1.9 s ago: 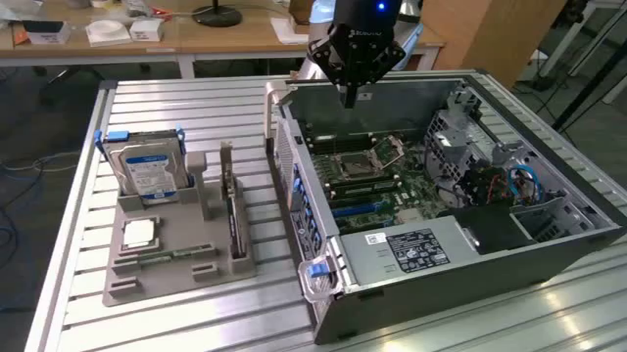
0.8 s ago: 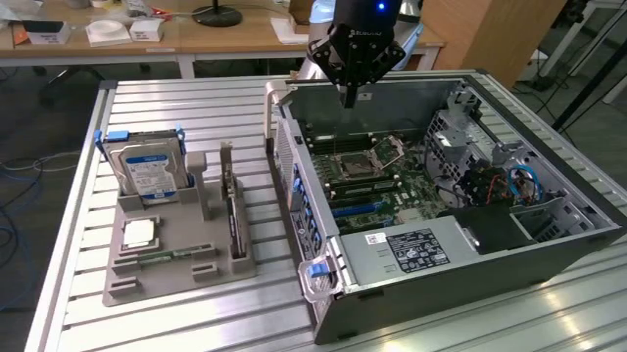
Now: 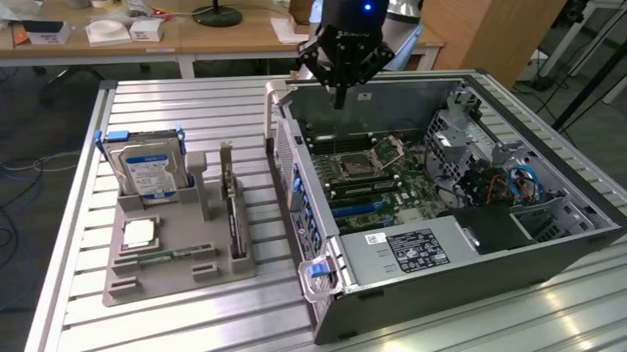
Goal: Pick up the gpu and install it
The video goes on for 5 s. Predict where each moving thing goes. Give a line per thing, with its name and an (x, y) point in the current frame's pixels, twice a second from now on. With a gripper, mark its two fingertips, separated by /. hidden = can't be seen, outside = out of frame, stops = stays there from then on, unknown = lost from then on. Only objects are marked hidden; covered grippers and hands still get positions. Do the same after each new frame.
gripper: (335, 104)/(334, 104) (320, 106)/(319, 106) (307, 108)/(307, 108) (297, 110)/(297, 110) (284, 111)/(284, 111) (271, 113)/(270, 113) (259, 115)/(258, 115) (246, 118)/(246, 118) (235, 121)/(235, 121) (224, 124)/(224, 124) (223, 125)/(223, 125)

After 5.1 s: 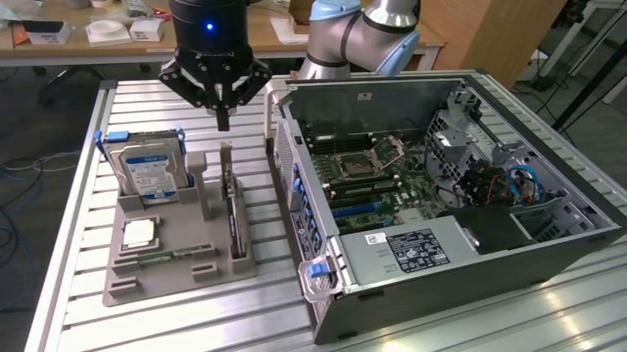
gripper: (223, 125)/(223, 125) (228, 125)/(218, 125) (234, 124)/(211, 125) (237, 124)/(208, 124) (237, 127)/(209, 128) (238, 133)/(210, 134) (238, 140)/(211, 141) (239, 147)/(212, 148) (240, 154)/(213, 155) (240, 160)/(213, 161) (241, 166)/(214, 168)

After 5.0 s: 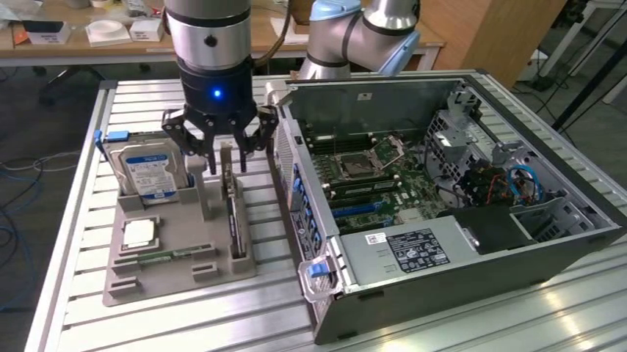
gripper: (241, 166)/(214, 168) (242, 172)/(215, 174) (242, 178)/(216, 180) (243, 184)/(217, 186) (243, 189)/(217, 191) (243, 195)/(217, 197) (243, 201)/(218, 203) (244, 207)/(219, 209) (244, 210)/(219, 213) stops

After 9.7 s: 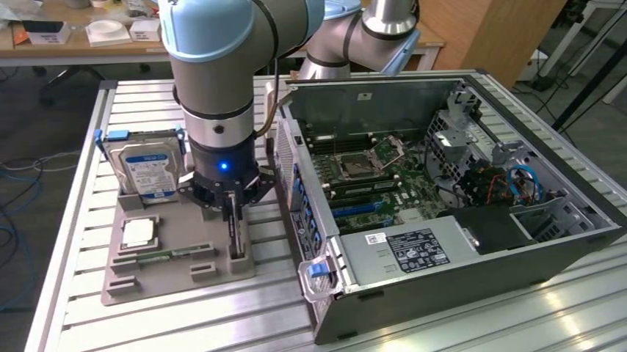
graphics card: (233, 212) (233, 212) (233, 212) (233, 212) (233, 212) (233, 212) (233, 211) (232, 206) (231, 198) (230, 189) (228, 181)
gripper: (237, 213)/(226, 214) (237, 213)/(226, 214) (237, 213)/(226, 214) (237, 213)/(226, 214) (237, 213)/(226, 214) (237, 213)/(226, 214) (237, 210)/(226, 211) (236, 205)/(225, 206) (236, 197)/(224, 198) (235, 187)/(223, 188) (234, 180)/(222, 181)

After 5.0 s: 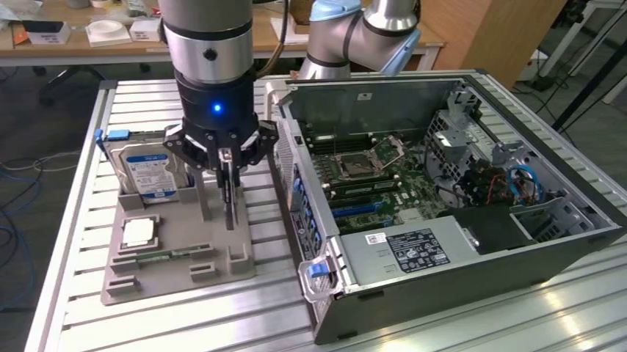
graphics card: (228, 181) (228, 181) (228, 181) (228, 180) (227, 173) (226, 164) (225, 154) (224, 143) (223, 134) (222, 125) (220, 116)
gripper: (234, 180)/(222, 181) (234, 180)/(222, 180) (234, 180)/(222, 180) (234, 179)/(222, 179) (233, 172)/(221, 172) (232, 163)/(220, 163) (231, 153)/(218, 154) (230, 142)/(217, 143) (230, 133)/(216, 133) (229, 125)/(215, 126) (228, 117)/(214, 117)

